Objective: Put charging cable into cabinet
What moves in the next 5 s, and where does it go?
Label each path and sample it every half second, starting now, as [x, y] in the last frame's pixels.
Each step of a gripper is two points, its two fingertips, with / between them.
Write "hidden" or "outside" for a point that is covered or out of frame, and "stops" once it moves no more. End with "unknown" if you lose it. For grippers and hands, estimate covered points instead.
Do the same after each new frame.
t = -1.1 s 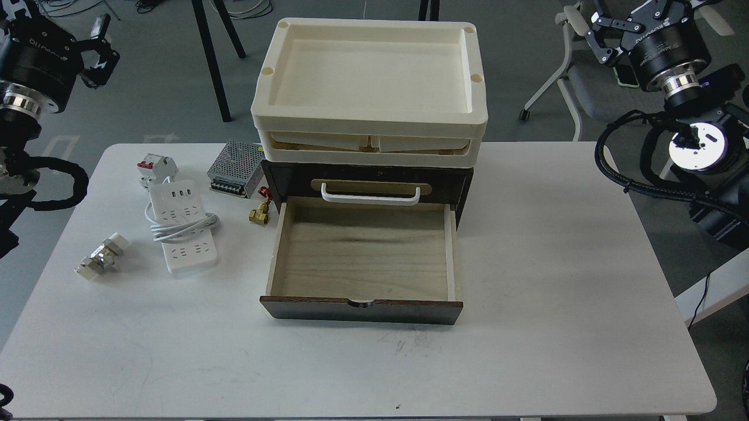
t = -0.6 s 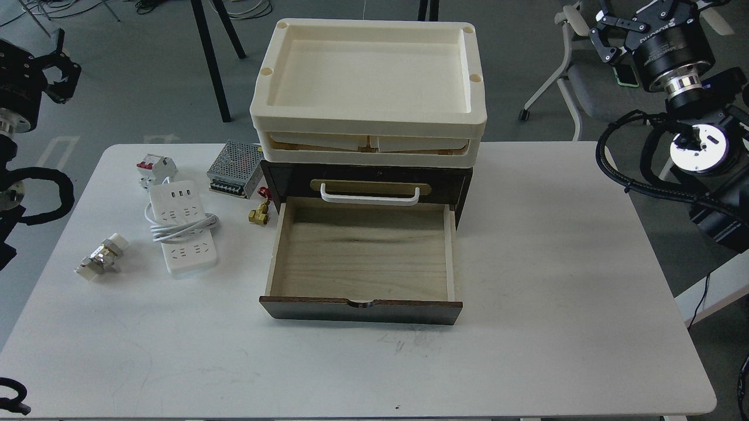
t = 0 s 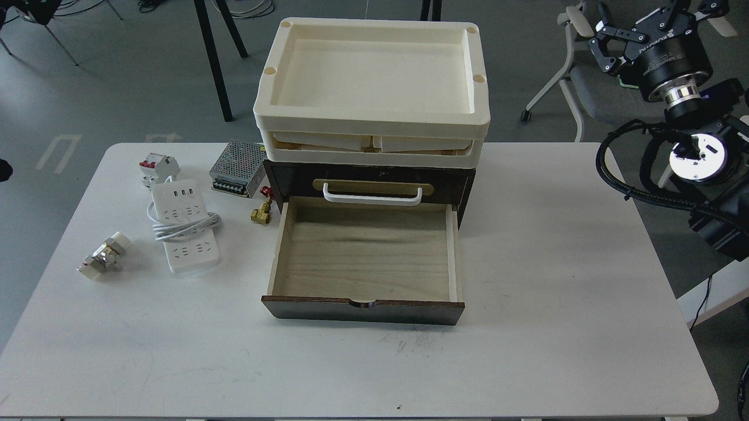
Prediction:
white power strip with coiled cable: [183, 227] [183, 227] [183, 227] [183, 227] [183, 227] [183, 227] [181, 223] [183, 217] [245, 234] [324, 253] [333, 253]
robot's left gripper: outside [184, 188]/[149, 163] [197, 213]/[165, 180] [216, 221]/[185, 193] [200, 234]/[172, 208] [198, 228]/[182, 214] [197, 220]/[197, 219] [167, 194]/[166, 194] [254, 202]/[254, 201] [317, 226]/[317, 225] [333, 229]/[332, 229]
robot's right gripper: outside/[605, 4] outside/[622, 15] outside/[656, 41] outside/[662, 29] outside/[668, 28] outside/[667, 35] outside/[668, 39] [748, 1]/[674, 40] outside/[681, 37] outside/[683, 44] outside/[681, 52]

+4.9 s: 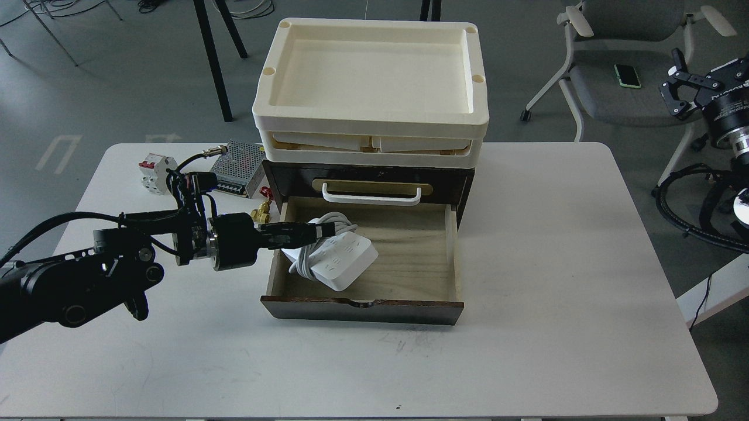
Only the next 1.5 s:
white power strip with coiled cable: [331, 254] [344, 248] [339, 237] [346, 247]
robot's left gripper: [329, 227]/[328, 227] [340, 223]/[340, 223] [333, 212]/[333, 212] [341, 216]/[333, 219]

